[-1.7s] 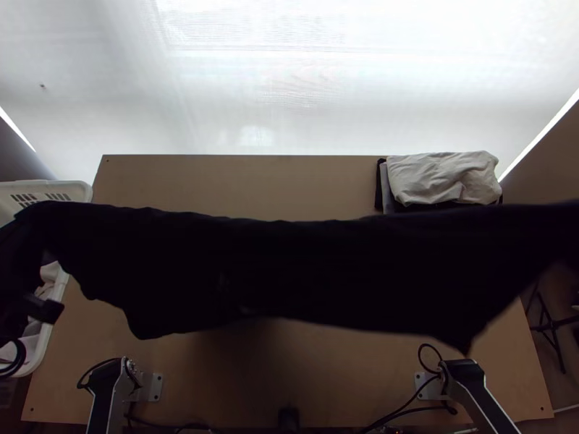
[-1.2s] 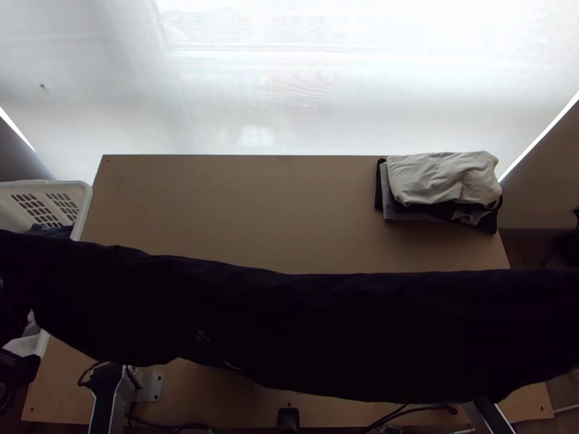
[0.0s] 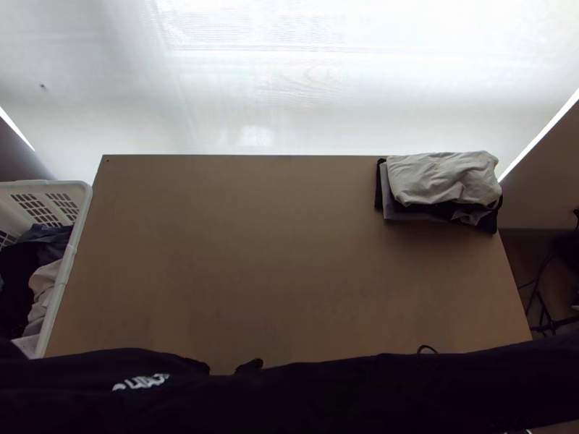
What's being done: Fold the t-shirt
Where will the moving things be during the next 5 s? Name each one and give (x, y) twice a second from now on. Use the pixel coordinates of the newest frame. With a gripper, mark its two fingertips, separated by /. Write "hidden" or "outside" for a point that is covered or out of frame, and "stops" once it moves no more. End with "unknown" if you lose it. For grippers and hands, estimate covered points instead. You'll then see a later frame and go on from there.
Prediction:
black t-shirt: (294, 400) (290, 345) (286, 291) (282, 237) (282, 240) (282, 243) (282, 246) (282, 250) stops
robot's left gripper: outside (84, 202)/(85, 202) (151, 169)/(151, 169) (165, 173)/(165, 173) (168, 170)/(168, 170) (172, 178)/(172, 178) (173, 194)/(173, 194) (178, 219)/(178, 219) (180, 230)/(180, 230) (170, 232)/(187, 236) (171, 246)/(185, 256)
robot's right gripper: outside (524, 148)/(525, 147) (430, 143)/(430, 143) (400, 129)/(400, 129) (379, 141)/(380, 141) (374, 143)/(375, 142) (379, 158)/(380, 158) (383, 175)/(383, 175) (378, 187)/(378, 187) (373, 184)/(395, 173) (369, 204)/(393, 190)

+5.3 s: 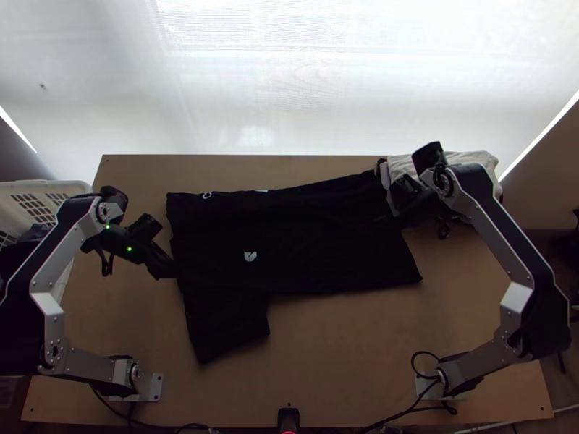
black t-shirt: (282, 251) (282, 251) (282, 251) (282, 251) (282, 251) (282, 251) (281, 250) (281, 249) (280, 243) (280, 234) (280, 224)
robot's left gripper: (172, 265)/(185, 278) (175, 308)/(187, 320) (182, 303)/(195, 315) (189, 303)/(198, 312) (193, 304)/(193, 304) (191, 301)/(191, 301) (188, 296)/(188, 296) (183, 292)/(183, 292) (177, 282)/(177, 282) (167, 257)/(167, 257) (165, 231)/(165, 231)
robot's right gripper: (372, 236)/(397, 224) (380, 261)/(406, 252) (383, 266)/(409, 257) (384, 272)/(409, 263) (393, 284)/(417, 281) (400, 284)/(421, 282) (410, 277)/(425, 275) (411, 276)/(413, 275) (421, 258)/(421, 258) (416, 234)/(416, 234) (405, 210)/(405, 210)

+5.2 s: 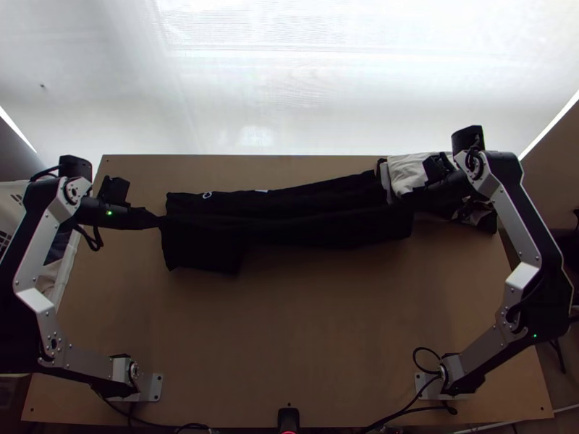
robot's left gripper: (164, 225)/(164, 225) (164, 221)/(164, 221) (165, 218)/(165, 218) (161, 211)/(161, 211) (166, 213)/(166, 213) (167, 216)/(167, 216) (159, 211)/(175, 207) (151, 212)/(172, 205) (144, 225)/(164, 218) (153, 223)/(172, 216) (163, 224)/(180, 216)
robot's right gripper: (405, 204)/(405, 204) (402, 202)/(402, 202) (396, 192)/(396, 192) (384, 188)/(384, 188) (374, 183)/(374, 183) (371, 186)/(374, 185) (362, 179)/(388, 166) (310, 210)/(323, 181) (260, 226)/(265, 199) (257, 237)/(263, 214) (257, 240)/(264, 218)

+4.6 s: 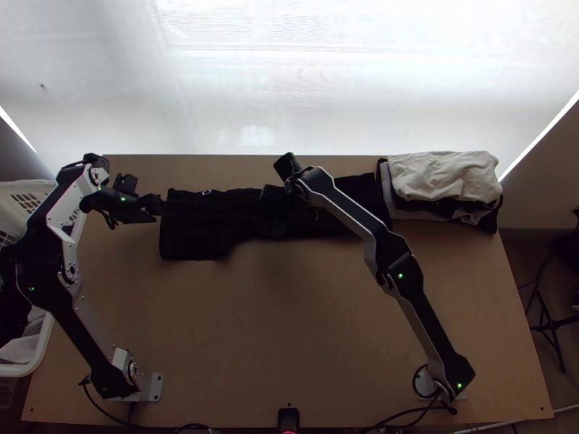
black t-shirt: (272, 215) (272, 215) (272, 215) (272, 216) (248, 219) (222, 220) (229, 210) (253, 208) (265, 210) (273, 212) (275, 214)
robot's left gripper: (156, 222)/(174, 215) (164, 224)/(180, 217) (174, 224)/(190, 219) (194, 217)/(195, 217) (162, 221)/(163, 220) (114, 221)/(115, 221) (162, 182)/(163, 182) (231, 179)/(232, 179) (277, 196)/(279, 196) (297, 209)/(304, 210) (294, 193)/(310, 196)
robot's right gripper: (257, 239)/(263, 216) (257, 241)/(264, 219) (257, 242)/(264, 221) (258, 239)/(266, 217) (269, 216)/(278, 189) (284, 212)/(294, 184) (289, 218)/(299, 190) (299, 223)/(309, 196) (314, 235)/(326, 209) stops

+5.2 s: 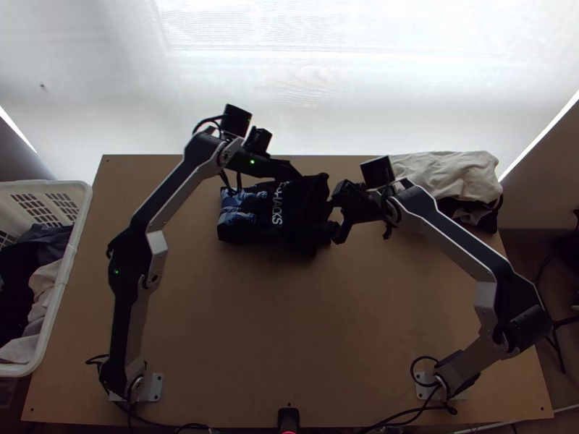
black t-shirt: (276, 214) (276, 215) (276, 216) (276, 216) (276, 216) (276, 216) (275, 216) (258, 220) (287, 195) (358, 152) (416, 135)
robot's left gripper: (286, 177)/(301, 179) (240, 187)/(257, 192) (225, 196)/(242, 204) (222, 194)/(239, 202) (220, 194)/(238, 202) (221, 200)/(238, 208) (217, 198)/(234, 206) (210, 194)/(228, 202) (199, 190)/(217, 198) (206, 189)/(223, 198) (209, 188)/(226, 197)
robot's right gripper: (312, 230)/(326, 204) (281, 219)/(293, 195) (304, 226)/(318, 207) (321, 195)/(340, 190) (325, 198)/(341, 206) (315, 211)/(331, 218) (305, 213)/(324, 218) (279, 221)/(296, 223) (299, 194)/(301, 193) (363, 145)/(365, 142) (443, 116)/(447, 113)

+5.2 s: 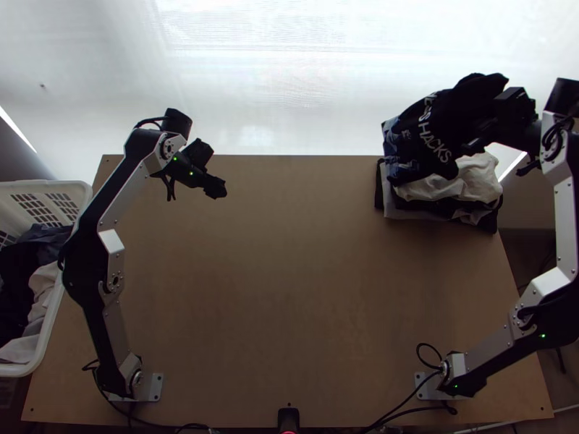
black t-shirt: (437, 131) (447, 132) (452, 153) (455, 158) (456, 163) (452, 163) (450, 163) (448, 167) (447, 175) (448, 167) (447, 167)
robot's right gripper: (456, 115)/(459, 112) (466, 115)/(469, 113) (470, 142)/(473, 141) (474, 161)/(477, 160) (479, 175)/(488, 171) (485, 167)/(518, 156) (488, 126)/(530, 112) (450, 142)/(484, 135) (435, 181)/(466, 175) (462, 131)/(502, 122) (473, 125)/(510, 122)

